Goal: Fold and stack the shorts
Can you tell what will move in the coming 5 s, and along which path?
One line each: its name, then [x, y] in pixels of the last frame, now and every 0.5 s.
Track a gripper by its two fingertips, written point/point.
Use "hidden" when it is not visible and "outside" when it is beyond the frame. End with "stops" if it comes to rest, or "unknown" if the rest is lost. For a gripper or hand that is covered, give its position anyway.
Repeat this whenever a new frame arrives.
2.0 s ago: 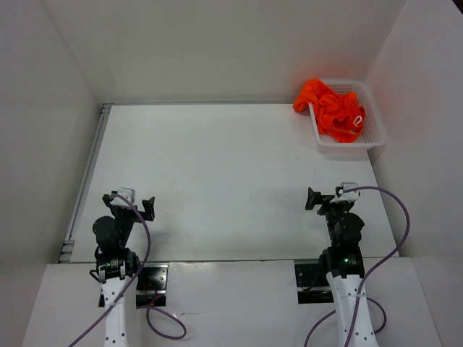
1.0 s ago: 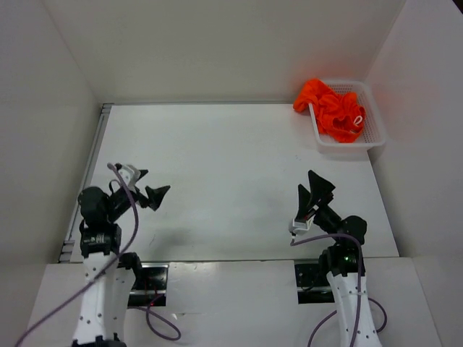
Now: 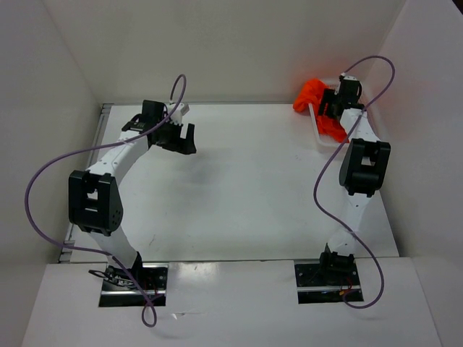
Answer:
orange shorts: [333, 111] [333, 111] [333, 111] [331, 110] [321, 101] [259, 144] [242, 179] [244, 184] [242, 183] [235, 174] [211, 72]
robot's left gripper: [177, 145]/[195, 151] [179, 148]/[197, 154] [180, 149]/[198, 155] [179, 149]/[197, 155] [173, 140]/[193, 146] [141, 124]/[166, 130] [156, 158]/[178, 164] [177, 174]/[195, 182] [192, 175]/[192, 175] [184, 160]/[184, 160] [143, 84]/[143, 84]
robot's right gripper: [321, 111]/[338, 115] [329, 115]/[338, 118] [332, 123]/[340, 127] [328, 129]/[328, 129] [332, 34]/[332, 34] [289, 25]/[289, 25] [273, 138]/[273, 138] [275, 147]/[275, 147] [275, 150]/[275, 150] [270, 127]/[270, 127] [269, 62]/[269, 62]

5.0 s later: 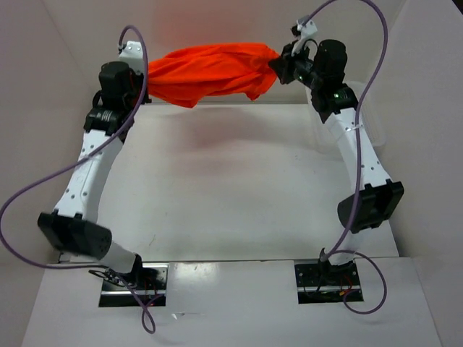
orange shorts: [211, 71] [218, 189] [218, 202] [218, 202] [218, 202] [217, 180] [216, 148] [216, 111] [213, 181] [213, 195] [213, 195]
robot's left gripper: [143, 84]/[143, 84] [157, 198]/[161, 199] [158, 209]/[172, 213] [161, 215]/[173, 217] [153, 205]/[171, 209] [168, 221]/[168, 221] [158, 133]/[158, 133] [141, 114]/[141, 114] [145, 216]/[160, 220] [159, 212]/[172, 219] [162, 209]/[172, 215]
robot's right gripper: [269, 62]/[269, 62] [277, 181]/[277, 181] [278, 188]/[278, 188] [279, 188]/[279, 188] [280, 188]/[280, 188] [281, 187]/[281, 187] [267, 125]/[267, 125] [273, 100]/[273, 100] [278, 199]/[278, 199] [279, 197]/[279, 197] [279, 196]/[279, 196]

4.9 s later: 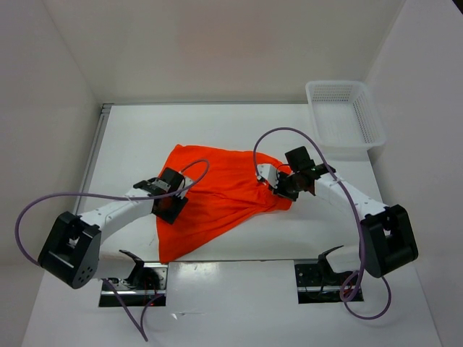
orange shorts: [213, 195] [213, 195] [220, 167] [224, 132] [230, 141] [234, 147] [222, 104] [228, 125] [237, 166] stops
robot's left gripper: [160, 212]/[171, 220] [164, 220]/[167, 222] [160, 148]/[160, 148] [96, 101]/[96, 101] [77, 93]/[77, 93] [143, 79]/[143, 79] [128, 47]/[128, 47] [164, 178]/[164, 178] [163, 217]/[163, 217] [160, 216]/[168, 220] [164, 225]/[171, 229]
robot's right gripper: [279, 195]/[279, 195] [279, 195]/[279, 195] [271, 148]/[271, 148] [304, 99]/[304, 99] [314, 103]/[314, 103] [270, 84]/[270, 84] [274, 48]/[274, 48] [280, 177]/[280, 177] [283, 214]/[282, 197] [269, 204]/[274, 193] [270, 202]/[276, 194]

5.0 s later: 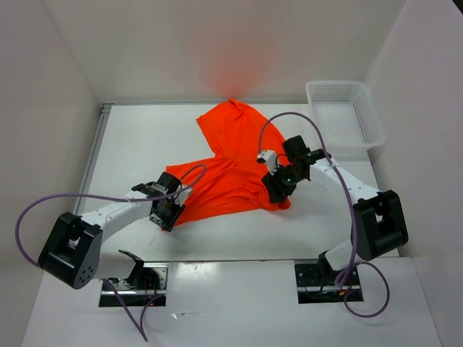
orange shorts: [234, 168] [235, 167] [232, 171] [228, 179] [227, 185] [227, 186] [226, 186] [226, 186] [225, 187] [221, 189] [217, 191]
robot's left gripper: [164, 225]/[171, 229] [170, 229]/[170, 229] [150, 219]/[150, 219] [146, 231]/[157, 237] [158, 177]/[170, 180] [162, 185]/[162, 185] [173, 133]/[188, 137] [193, 135]/[205, 139] [178, 153]/[178, 153] [182, 109]/[199, 114] [195, 118]/[211, 122]
robot's right gripper: [270, 202]/[276, 194] [274, 212]/[277, 204] [282, 198]/[282, 198] [279, 233]/[272, 214] [265, 182]/[273, 167] [287, 167]/[300, 160] [287, 167]/[300, 161] [289, 170]/[301, 163] [286, 173]/[296, 166] [274, 168]/[284, 159] [286, 170]/[296, 161]

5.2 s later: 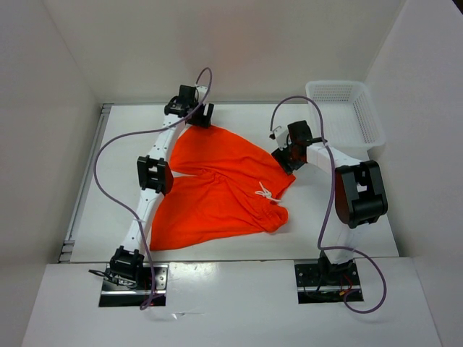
orange shorts: [217, 191] [217, 191] [216, 192] [217, 187] [239, 153] [236, 167] [239, 175] [239, 179] stops
robot's left gripper: [194, 121]/[210, 125] [208, 126]/[208, 126] [203, 125]/[203, 125] [198, 118]/[198, 118] [181, 92]/[181, 92] [200, 154]/[200, 154] [206, 199]/[206, 199] [206, 212]/[214, 223] [184, 180]/[191, 182] [188, 192]/[196, 194] [195, 192]/[195, 192]
robot's right gripper: [286, 171]/[296, 163] [285, 179]/[293, 171] [283, 184]/[291, 175] [288, 166]/[288, 166] [285, 126]/[285, 126] [290, 138]/[290, 138] [297, 135]/[297, 135] [298, 152]/[298, 152] stops

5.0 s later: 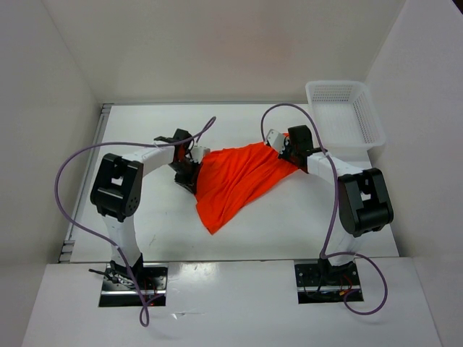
orange shorts: [239, 179] [237, 174] [235, 172] [233, 168] [235, 169] [236, 169] [235, 175] [231, 179] stops
robot's left gripper: [195, 192]/[195, 192] [186, 183]/[187, 183] [185, 185]/[185, 185] [177, 155]/[177, 155] [174, 152]/[185, 155] [192, 184]/[202, 190] [184, 192]/[193, 197] [169, 188]/[180, 192] [164, 202]/[176, 208] [174, 183]/[187, 190] [223, 175]/[234, 183]
robot's right gripper: [297, 155]/[297, 155] [298, 161]/[298, 161] [297, 162]/[297, 162] [298, 166]/[298, 166] [282, 146]/[293, 133] [282, 155]/[285, 153] [288, 178]/[289, 177] [285, 173]/[291, 170] [299, 187]/[311, 182] [293, 190]/[306, 185] [296, 187]/[296, 187]

